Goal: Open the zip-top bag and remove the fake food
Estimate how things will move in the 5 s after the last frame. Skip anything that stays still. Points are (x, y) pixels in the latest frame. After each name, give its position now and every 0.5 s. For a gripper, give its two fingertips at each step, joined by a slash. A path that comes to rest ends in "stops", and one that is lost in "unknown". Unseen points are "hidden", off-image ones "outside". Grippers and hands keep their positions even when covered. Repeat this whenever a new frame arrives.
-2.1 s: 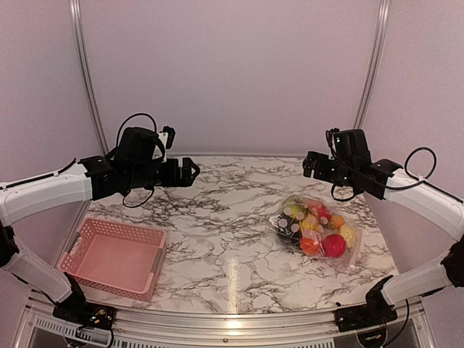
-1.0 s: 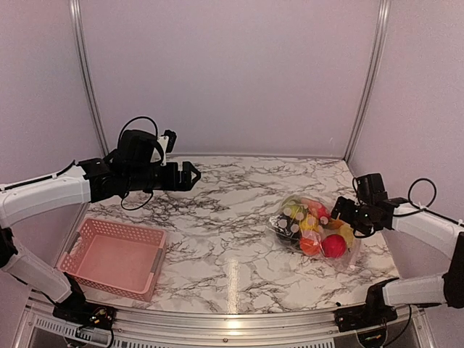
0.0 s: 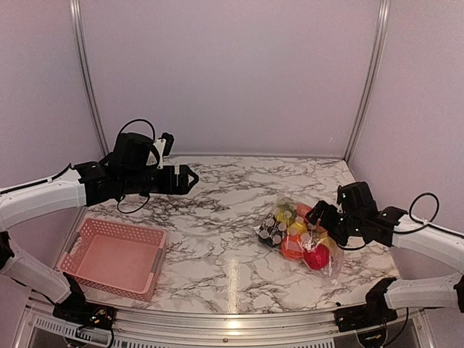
clear zip-top bag of fake food: (301, 236) (303, 237) (296, 235) (265, 224) (257, 219) (257, 218) (257, 218) (254, 211) (254, 206) stops
robot's left gripper: (172, 179)/(198, 179) (171, 181)/(197, 182) (171, 183)/(197, 183) (171, 183)/(196, 183) (178, 200)/(202, 198) (207, 226)/(217, 225) (216, 233)/(224, 233) (226, 235)/(234, 235) (219, 242)/(228, 240) (229, 241)/(235, 238) (228, 244)/(234, 241)
robot's right gripper: (307, 215)/(328, 230) (330, 228)/(348, 239) (325, 251)/(332, 254) (260, 239)/(267, 243) (239, 218)/(249, 222) (270, 221)/(288, 226) (268, 228)/(286, 232) (268, 200)/(285, 204) (278, 201)/(296, 207) (265, 235)/(276, 241) (258, 235)/(267, 242)

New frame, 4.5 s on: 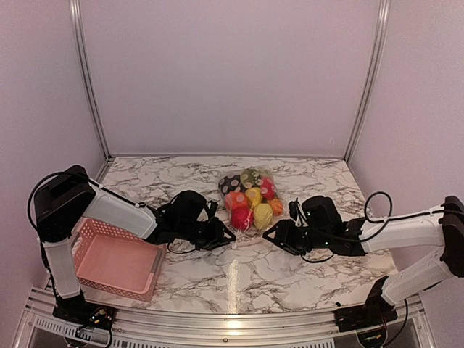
robot's left gripper: (229, 242)/(235, 239) (228, 244)/(233, 241) (225, 247)/(230, 244) (222, 250)/(228, 247) (221, 250)/(227, 247) (220, 247)/(225, 245) (220, 248)/(225, 245) (220, 248)/(225, 246) (223, 248)/(228, 245) (230, 246)/(236, 242) (236, 245)/(243, 241)
robot's right gripper: (263, 235)/(274, 242) (258, 234)/(267, 242) (256, 239)/(265, 247) (248, 247)/(256, 254) (240, 249)/(247, 256) (234, 247)/(240, 254) (232, 246)/(236, 251) (231, 244)/(233, 248) (233, 246)/(234, 248) (240, 248)/(241, 250) (242, 249)/(243, 250)

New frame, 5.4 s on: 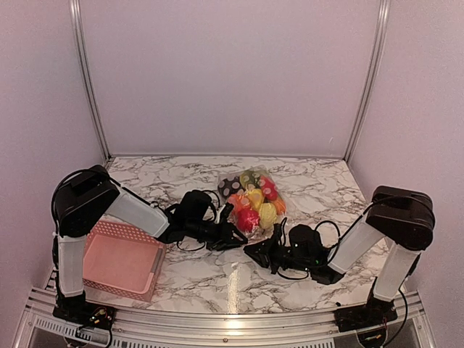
clear zip-top bag of fake food: (256, 205) (257, 206) (257, 206) (258, 208) (259, 210) (258, 203) (258, 196) (252, 187) (245, 178) (236, 181) (226, 184)
robot's left gripper: (241, 244)/(246, 242) (247, 241)/(247, 241) (248, 241)/(248, 241) (247, 242)/(247, 242) (246, 243)/(246, 243) (243, 241)/(243, 241) (241, 227)/(241, 227) (222, 223)/(229, 221) (196, 174)/(207, 173) (197, 142)/(210, 143) (194, 152)/(206, 155)
robot's right gripper: (244, 248)/(245, 250) (246, 247)/(246, 248) (251, 245)/(252, 246) (257, 243)/(258, 244) (270, 240)/(270, 242) (289, 228)/(290, 230) (288, 189)/(289, 190) (264, 148)/(265, 149) (251, 139)/(252, 140) (245, 108)/(246, 108) (231, 142)/(232, 142)

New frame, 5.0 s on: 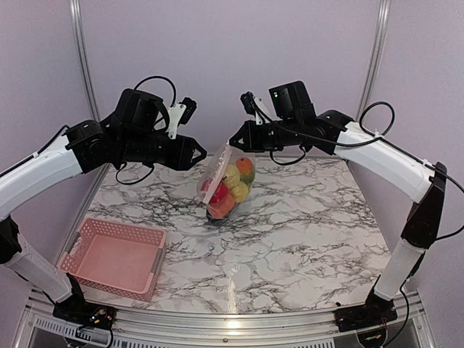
clear zip-top bag of fake food: (226, 184) (223, 186) (222, 186) (221, 184) (219, 182) (218, 181) (217, 179) (216, 180) (213, 183) (194, 190) (173, 199)
robot's left gripper: (194, 152)/(206, 155) (204, 169)/(214, 172) (207, 169)/(208, 169) (203, 165)/(203, 165) (198, 161)/(198, 161) (198, 162)/(199, 162) (200, 163)/(200, 163) (197, 161)/(197, 161) (197, 162)/(197, 162) (196, 166)/(196, 166) (154, 161)/(162, 157)
robot's right gripper: (231, 142)/(232, 142) (218, 144)/(220, 144) (216, 145)/(217, 145) (212, 143)/(215, 143) (203, 144)/(214, 144) (205, 159)/(213, 159) (202, 158)/(209, 159) (202, 156)/(206, 156) (200, 163)/(205, 164) (195, 163)/(200, 164) (197, 181)/(203, 181)

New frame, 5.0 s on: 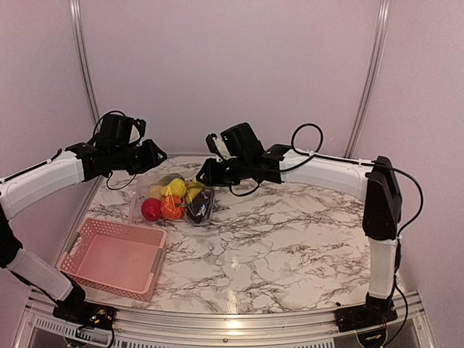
clear zip-top bag of fake food: (173, 199) (173, 199) (174, 199) (176, 199) (185, 192) (194, 198) (202, 201) stops
robot's left gripper: (160, 159)/(166, 156) (126, 187)/(135, 181) (129, 203)/(138, 195) (140, 197)/(141, 197) (151, 167)/(152, 167) (166, 177)/(166, 176) (181, 177)/(181, 177) (188, 174)/(188, 173) (189, 174)/(189, 173) (179, 176)/(185, 164) (164, 177)/(171, 166)
robot's right gripper: (196, 179)/(202, 179) (208, 197)/(219, 197) (213, 192)/(224, 193) (213, 191)/(224, 192) (203, 182)/(219, 178) (199, 172)/(223, 161) (183, 187)/(211, 167) (174, 198)/(199, 176) (188, 193)/(195, 187) (195, 191)/(195, 191) (194, 192)/(194, 192)

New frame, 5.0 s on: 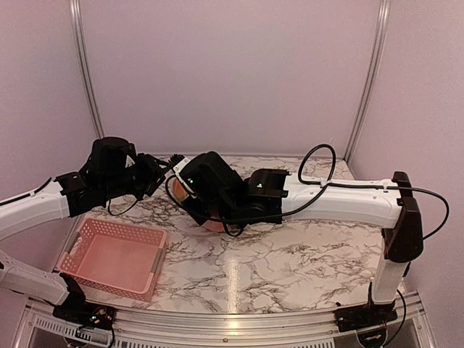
clear zip-top bag of fake food: (205, 200) (205, 200) (204, 202) (204, 205) (202, 206) (201, 206) (200, 206) (201, 206) (202, 207) (203, 210) (204, 213)
robot's left gripper: (164, 176)/(170, 166) (171, 175)/(175, 168) (172, 175)/(173, 172) (168, 176)/(169, 174) (162, 175)/(164, 173) (157, 174)/(159, 172) (156, 173)/(157, 171) (156, 173)/(158, 171) (158, 173)/(159, 171) (167, 174)/(168, 172) (165, 173)/(167, 170)
robot's right gripper: (194, 192)/(194, 192) (193, 193)/(193, 193) (193, 196)/(193, 196) (191, 203)/(191, 203) (192, 207)/(192, 207) (192, 207)/(192, 207) (191, 208)/(191, 208) (192, 208)/(192, 208) (190, 211)/(194, 208) (166, 191)/(184, 179) (166, 208)/(180, 197)

